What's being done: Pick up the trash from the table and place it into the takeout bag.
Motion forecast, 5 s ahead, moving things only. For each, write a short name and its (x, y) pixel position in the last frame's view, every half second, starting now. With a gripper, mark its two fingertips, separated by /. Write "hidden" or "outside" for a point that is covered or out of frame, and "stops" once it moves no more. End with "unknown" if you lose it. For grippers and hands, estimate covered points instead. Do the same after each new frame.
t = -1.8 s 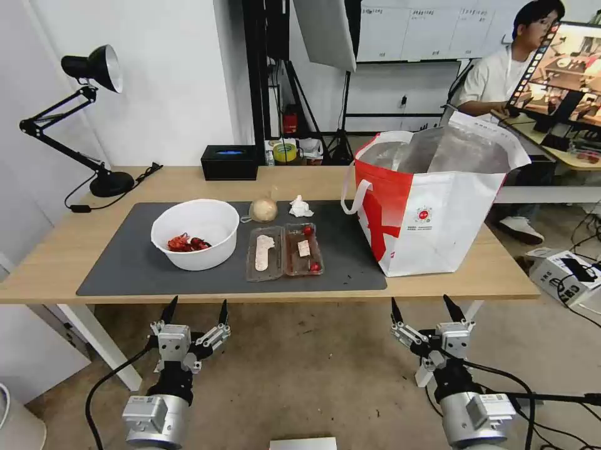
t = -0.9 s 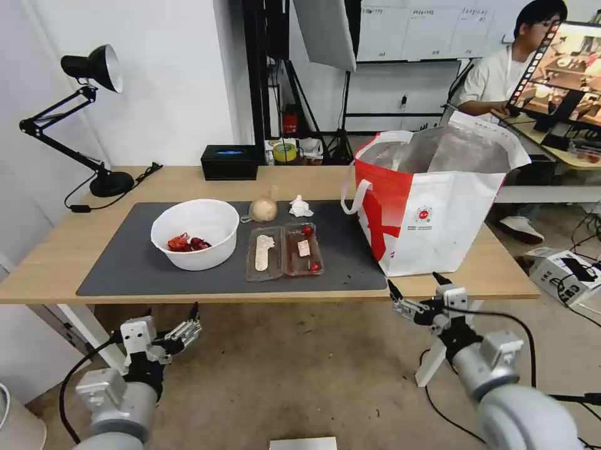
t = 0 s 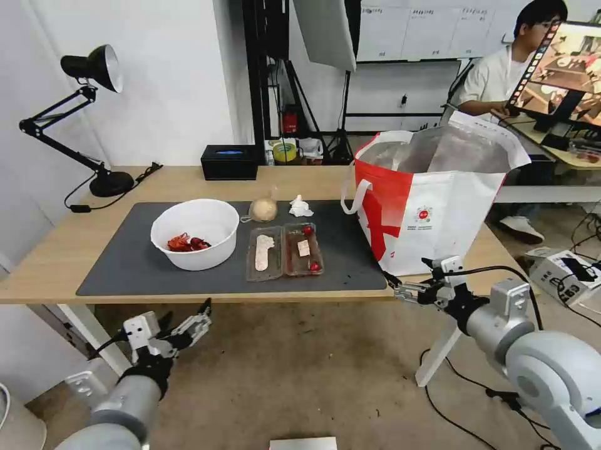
clear plastic clamshell box: (285, 251) (285, 251) (285, 251) (285, 251) (285, 251) (285, 251) (285, 251) (285, 250) (285, 247) (295, 247) (301, 245)
robot's left gripper: (172, 315)/(212, 299) (221, 301)/(240, 273) (241, 295)/(256, 265) (253, 293)/(268, 264) (261, 289)/(274, 259) (271, 289)/(284, 259) (273, 286)/(286, 257) (278, 279)/(290, 251) (269, 270)/(281, 241) (264, 253)/(273, 223) (283, 253)/(295, 225)
robot's right gripper: (424, 261)/(385, 274) (412, 251)/(373, 262) (411, 252)/(373, 262) (411, 252)/(373, 263) (409, 256)/(371, 267) (413, 255)/(375, 266) stops

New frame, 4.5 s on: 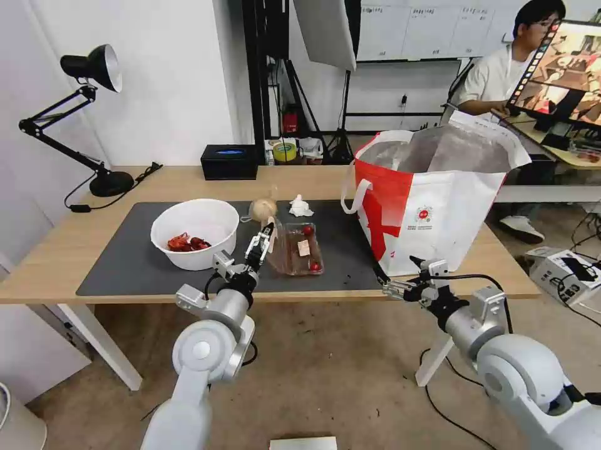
robot's left gripper: (264, 253)/(273, 223) (283, 253)/(295, 225) (284, 252)/(305, 232) (286, 234)/(301, 237) (308, 249)/(308, 249) (302, 255)/(302, 255) (301, 259)/(301, 259) (301, 258)/(301, 258) (299, 257)/(300, 257) (300, 259)/(301, 259) (293, 258)/(293, 258)
robot's right gripper: (412, 259)/(375, 270) (415, 258)/(377, 268) (416, 256)/(378, 267) (409, 255)/(373, 261) (392, 255)/(360, 255) (363, 251)/(335, 244) (339, 248)/(313, 235) (322, 244)/(295, 232) (313, 251)/(286, 239) (306, 252)/(278, 241) (300, 256)/(278, 248)

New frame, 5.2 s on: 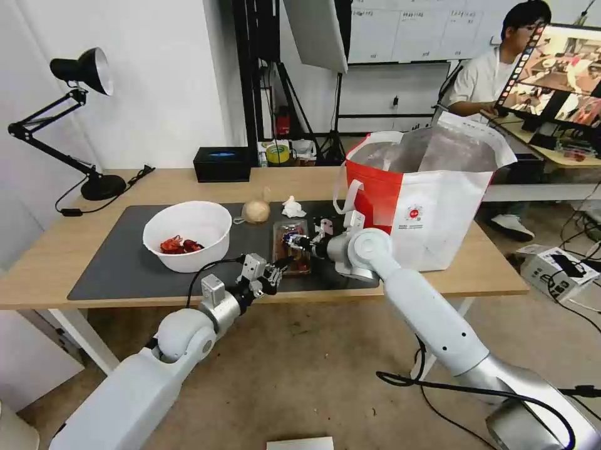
clear plastic clamshell box: (292, 248) (289, 251) (293, 225) (310, 181) (405, 113) (412, 137) hidden hidden hidden hidden hidden
robot's left gripper: (293, 257)/(293, 257) (282, 259)/(282, 259) (249, 254)/(249, 255) (231, 259)/(231, 259) (225, 255)/(226, 255) (207, 255)/(222, 258) (195, 255)/(230, 262) (189, 253)/(226, 261) (173, 258)/(213, 265) (155, 270)/(197, 275) (146, 289)/(189, 292)
robot's right gripper: (299, 257)/(282, 251) (292, 257)/(292, 257) (293, 241)/(293, 241) (314, 163)/(314, 163) (423, 107)/(423, 107) (420, 128)/(420, 128) (430, 139)/(410, 135) (434, 129)/(397, 121) (377, 154)/(340, 169) (386, 238)/(349, 253) (400, 270)/(363, 280)

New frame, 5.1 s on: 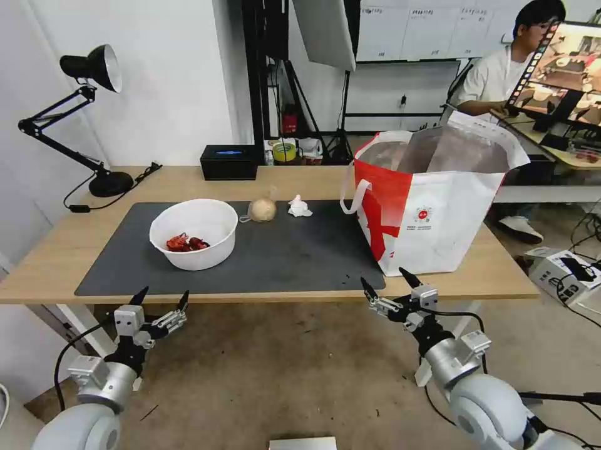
robot's left gripper: (146, 290)/(188, 293) (147, 291)/(189, 294) (150, 288)/(192, 291) (153, 281)/(194, 284) (155, 280)/(196, 283) (158, 280)/(199, 284) (160, 280)/(201, 284) stops
robot's right gripper: (399, 271)/(362, 281) (391, 274)/(354, 284) (377, 269)/(342, 281) (332, 239)/(299, 254) (311, 206)/(277, 216) (323, 200)/(290, 204) (319, 194)/(288, 199) (319, 201)/(289, 205) (321, 206)/(291, 209) (318, 202)/(288, 206) (314, 205)/(285, 210)

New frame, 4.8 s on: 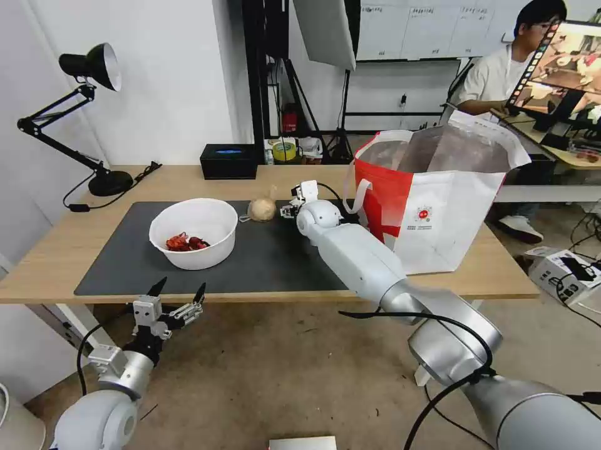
crumpled white tissue: (300, 207) (300, 207) (300, 206) (301, 199) (314, 174) (347, 144) (374, 114) hidden hidden hidden hidden
robot's right gripper: (316, 204)/(286, 209) (308, 207)/(288, 210) (300, 210)/(295, 211) (297, 209)/(297, 209) (300, 183)/(300, 183) (331, 149)/(331, 149) (398, 118)/(398, 118) (416, 143)/(400, 144) (427, 143)/(388, 150) (429, 137)/(386, 154) (433, 134)/(392, 155)

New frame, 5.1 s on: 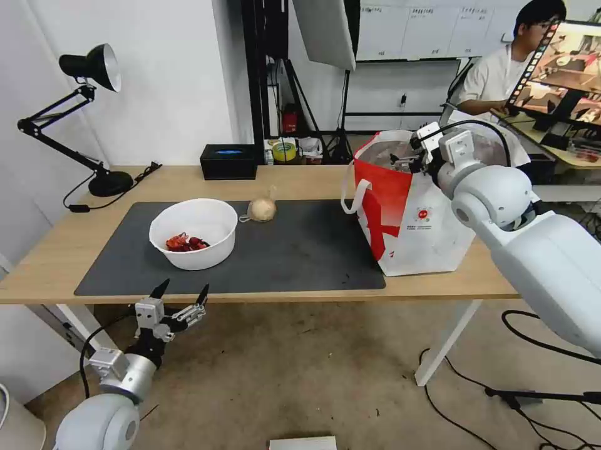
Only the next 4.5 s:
robot's left gripper: (167, 282)/(208, 287) (167, 281)/(208, 286) (165, 281)/(206, 285) (149, 285)/(193, 288) (150, 289)/(194, 291) (151, 291)/(195, 294) (151, 291)/(194, 294) (148, 291)/(192, 294) (165, 284)/(206, 289) (159, 287)/(200, 291)
robot's right gripper: (434, 135)/(392, 156) (425, 139)/(383, 153) (395, 137)/(356, 135) (379, 186)/(337, 196) (418, 253)/(375, 259) (418, 272)/(375, 277) (415, 282)/(373, 286) (399, 283)/(359, 288) (349, 239)/(314, 248) (311, 197)/(278, 206)

